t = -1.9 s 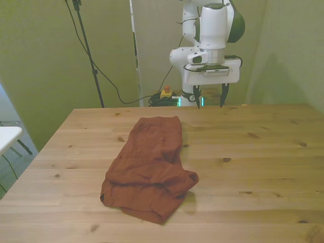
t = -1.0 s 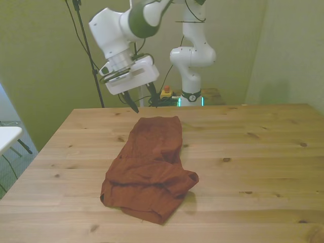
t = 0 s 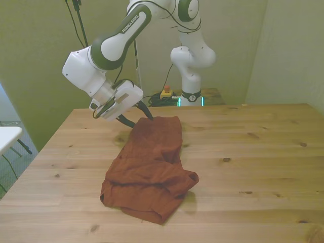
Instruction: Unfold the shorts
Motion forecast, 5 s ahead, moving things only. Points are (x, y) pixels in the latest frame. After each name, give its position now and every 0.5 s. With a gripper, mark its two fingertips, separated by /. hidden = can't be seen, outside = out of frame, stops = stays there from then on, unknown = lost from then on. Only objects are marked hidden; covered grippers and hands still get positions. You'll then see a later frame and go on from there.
rust-orange shorts: (150, 171) (149, 170) (149, 169) (149, 169) (150, 167) (152, 167) (161, 165) (172, 159) stops
gripper: (138, 127)/(152, 119) (146, 126)/(160, 117) (146, 122)/(157, 116) (149, 121)/(154, 117) (150, 115)/(150, 115) (184, 114)/(184, 114) (215, 110)/(215, 110) (215, 106)/(215, 106) (213, 107)/(215, 105) (195, 102)/(209, 96) (143, 123)/(165, 121)

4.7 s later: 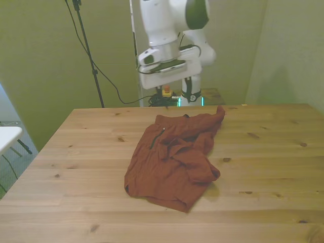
rust-orange shorts: (172, 159) (172, 159) (172, 159) (172, 159) (172, 159) (172, 159) (174, 159) (179, 159) (185, 159) (191, 159) (191, 160)
gripper: (165, 108)/(183, 102) (150, 130)/(171, 130) (156, 137)/(174, 140) (159, 140)/(171, 143) (163, 142)/(169, 143) (165, 142)/(165, 142) (183, 131)/(183, 131) (223, 134)/(223, 134) (246, 144)/(246, 144) (255, 145)/(255, 145) (262, 145)/(266, 141)

